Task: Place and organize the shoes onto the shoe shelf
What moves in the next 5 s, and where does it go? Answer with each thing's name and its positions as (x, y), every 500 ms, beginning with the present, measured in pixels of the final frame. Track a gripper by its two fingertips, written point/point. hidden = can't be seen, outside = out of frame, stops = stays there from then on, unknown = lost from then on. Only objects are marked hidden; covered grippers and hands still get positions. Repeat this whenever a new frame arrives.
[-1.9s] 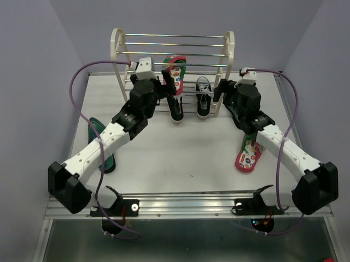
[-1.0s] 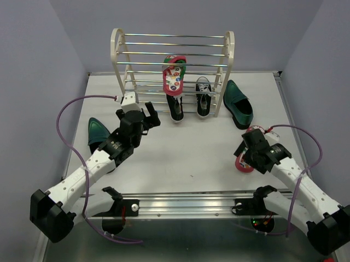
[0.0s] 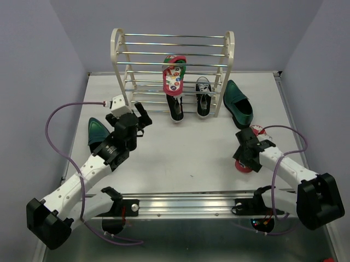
pink patterned flip-flop: (251, 150) (252, 147) (255, 137) (237, 144) (234, 147) (234, 147) (233, 147) (228, 141) (221, 134) (214, 126) (209, 114)
robot's left gripper: (125, 117)/(144, 110) (108, 104)/(126, 94) (108, 98)/(126, 90) (108, 98)/(127, 90) (108, 98)/(126, 90) (107, 98)/(126, 90) (107, 99)/(125, 90) (107, 99)/(125, 91) (105, 95)/(124, 88) (110, 82)/(128, 80) (120, 76)/(132, 77)
robot's right gripper: (239, 159)/(253, 167) (242, 156)/(257, 164) (249, 137)/(265, 144) (233, 152)/(248, 158) (227, 157)/(244, 163) (226, 153)/(244, 158) (225, 153)/(243, 157) (234, 146)/(249, 151) (224, 136)/(240, 136) (211, 139)/(225, 136) (206, 126)/(221, 123)

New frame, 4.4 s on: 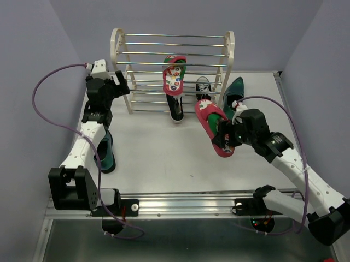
pink patterned flip-flop: (214, 128) (209, 115) (207, 99) (204, 85) (202, 74) (200, 68) (198, 68) (198, 70) stops
black sneaker: (203, 97) (203, 97) (205, 97) (205, 97) (205, 95) (204, 92) stops
robot's left gripper: (107, 83)/(126, 80) (120, 76)/(132, 77) (121, 77)/(127, 77) (122, 77)/(126, 77) (122, 77)/(127, 77) (122, 77)/(127, 77) (122, 77)/(127, 77) (122, 77)/(127, 77) (122, 79)/(127, 79) (120, 81)/(126, 82) (114, 80)/(133, 83)
robot's right gripper: (212, 140)/(226, 137) (208, 128)/(222, 125) (205, 109)/(221, 108) (199, 94)/(215, 95) (197, 84)/(213, 86) (196, 76)/(212, 77) (193, 75)/(211, 77) (192, 75)/(210, 76) (204, 84)/(224, 85) (224, 112)/(242, 118) (225, 117)/(241, 123)

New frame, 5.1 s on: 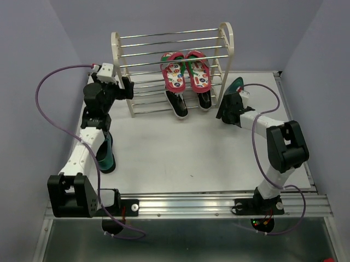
green loafer: (233, 101) (233, 101) (233, 98) (234, 98) (241, 111) (241, 120) (241, 124) (241, 124) (250, 83) (251, 32) (213, 21)
robot's left gripper: (114, 79)/(133, 82) (111, 86)/(130, 87) (107, 89)/(127, 89) (105, 89)/(125, 88) (107, 91)/(126, 90) (109, 93)/(127, 92) (109, 93)/(127, 93) (108, 93)/(127, 93) (107, 94)/(126, 93) (103, 97)/(122, 93) (98, 110)/(113, 99)
robot's right gripper: (223, 116)/(239, 121) (223, 113)/(239, 118) (224, 110)/(239, 113) (226, 111)/(240, 113) (235, 119)/(250, 122) (232, 131)/(246, 136) (232, 129)/(248, 136) (231, 133)/(246, 140) (244, 121)/(256, 125) (242, 60)/(257, 59) (210, 40)/(223, 39)

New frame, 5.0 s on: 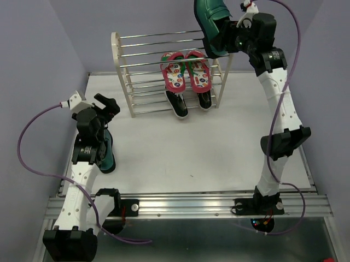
green loafer: (213, 21) (207, 30) (203, 32) stops
green loafer: (102, 145) (102, 145) (102, 145) (102, 145) (102, 145) (105, 144) (124, 144) (151, 140) (170, 132) stops
robot's left gripper: (98, 111)/(113, 99) (96, 116)/(109, 103) (95, 125)/(107, 110) (98, 147)/(109, 130) (103, 147)/(114, 133) (111, 141)/(111, 141) (131, 137)/(131, 137) (159, 140)/(159, 140) (172, 133)/(183, 129) (170, 127)/(187, 123) (149, 139)/(167, 132)
robot's right gripper: (210, 40)/(223, 39) (206, 40)/(220, 40) (202, 33)/(222, 32) (201, 41)/(219, 34) (202, 67)/(218, 60) (210, 80)/(225, 70) (215, 95)/(231, 93) (221, 102)/(238, 103) (222, 112)/(239, 115) (219, 123)/(235, 125) (211, 131)/(227, 132)

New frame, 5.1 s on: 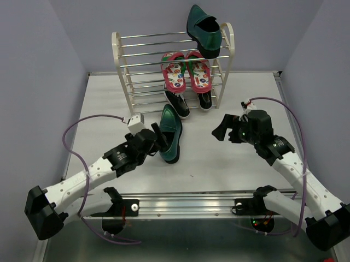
green loafer: (171, 134) (170, 134) (170, 134) (171, 134) (171, 134) (171, 135) (171, 135) (170, 132) (165, 117) (168, 82) (169, 44)
robot's left gripper: (147, 143)/(165, 137) (158, 149)/(173, 149) (157, 150)/(173, 151) (159, 151)/(176, 152) (163, 146)/(179, 147) (163, 148)/(181, 149) (164, 146)/(181, 147) (162, 147)/(174, 147) (153, 140)/(166, 140) (162, 116)/(175, 121) (163, 68)/(181, 68)
robot's right gripper: (211, 132)/(227, 133) (212, 135)/(228, 136) (213, 136)/(229, 137) (214, 135)/(230, 136) (216, 135)/(233, 136) (218, 135)/(235, 136) (220, 134)/(237, 136) (222, 134)/(239, 136) (223, 133)/(241, 135) (226, 130)/(244, 133) (226, 120)/(245, 124)

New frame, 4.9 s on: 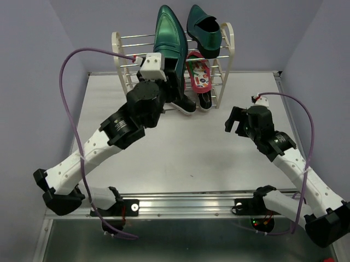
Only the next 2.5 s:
green loafer: (170, 54) (165, 28) (162, 28) (165, 32) stops
robot's left gripper: (161, 78)/(179, 78) (154, 34)/(171, 31) (154, 40)/(169, 38) (153, 38)/(174, 33) (151, 30)/(173, 26) (108, 89)/(128, 80)
robot's right gripper: (226, 122)/(245, 126) (227, 116)/(246, 122) (228, 116)/(248, 122) (228, 116)/(248, 122) (229, 116)/(249, 121) (248, 109)/(268, 117)

